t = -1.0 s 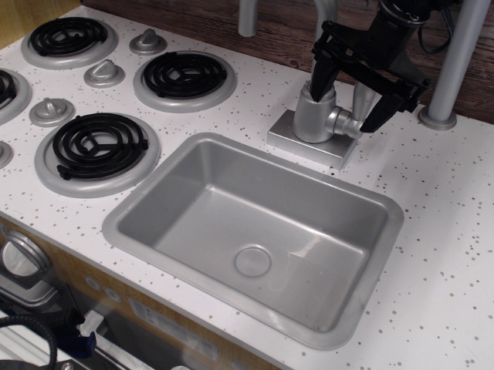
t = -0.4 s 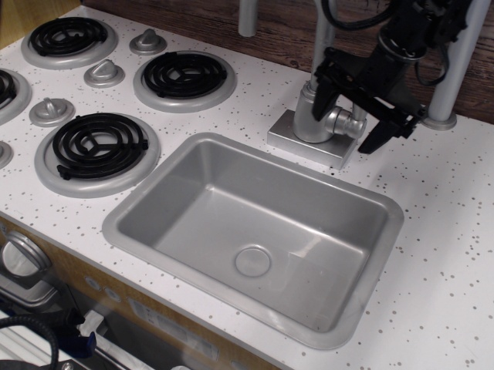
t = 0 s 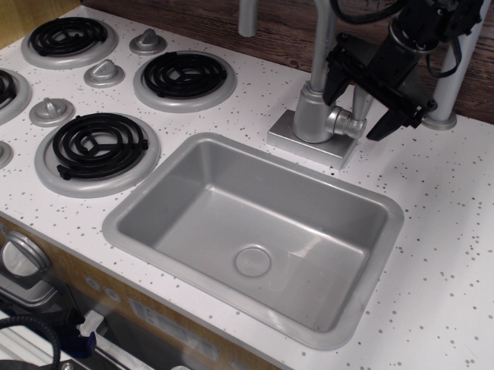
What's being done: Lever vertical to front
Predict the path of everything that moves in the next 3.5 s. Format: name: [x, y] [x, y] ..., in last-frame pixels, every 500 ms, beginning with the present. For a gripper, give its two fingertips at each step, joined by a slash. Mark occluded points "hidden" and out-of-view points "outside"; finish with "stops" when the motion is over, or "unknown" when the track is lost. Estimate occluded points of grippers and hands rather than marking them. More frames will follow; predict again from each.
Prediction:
silver faucet lever: [360, 106] [360, 106] [360, 106] [360, 107] [357, 115] [353, 121] stops
black robot gripper: [327, 104]/[370, 139] [332, 85]/[373, 117] [342, 80]/[371, 103] [347, 89]/[367, 103] [339, 106]/[360, 119] [334, 121]/[357, 131] [334, 123]/[357, 133] [333, 125]/[357, 134]

